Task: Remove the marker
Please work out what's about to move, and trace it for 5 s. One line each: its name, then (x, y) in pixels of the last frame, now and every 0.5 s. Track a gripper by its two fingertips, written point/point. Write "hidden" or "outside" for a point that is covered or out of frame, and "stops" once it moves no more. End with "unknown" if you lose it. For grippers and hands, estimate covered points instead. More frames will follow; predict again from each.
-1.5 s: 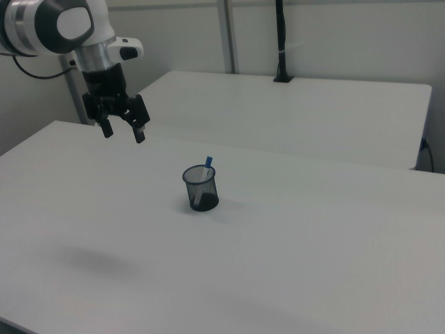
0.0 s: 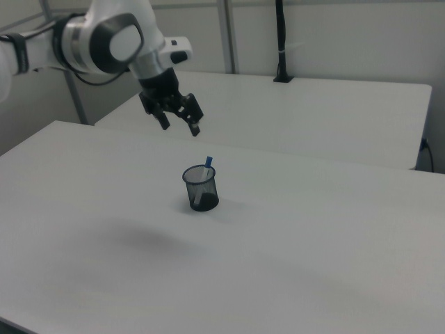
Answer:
blue and white marker: (203, 182) (203, 182) (203, 182) (203, 182) (196, 181) (178, 179) (161, 176) (149, 181) (149, 201) stops
gripper: (196, 133)/(168, 128) (220, 149)/(193, 144) (224, 159)/(205, 155) (215, 163)/(206, 161) (214, 159)/(209, 158) (205, 118)/(200, 117) (165, 130)/(160, 129) (157, 168)/(152, 168) (164, 171)/(148, 170) (154, 151)/(128, 149) (139, 137)/(111, 134)

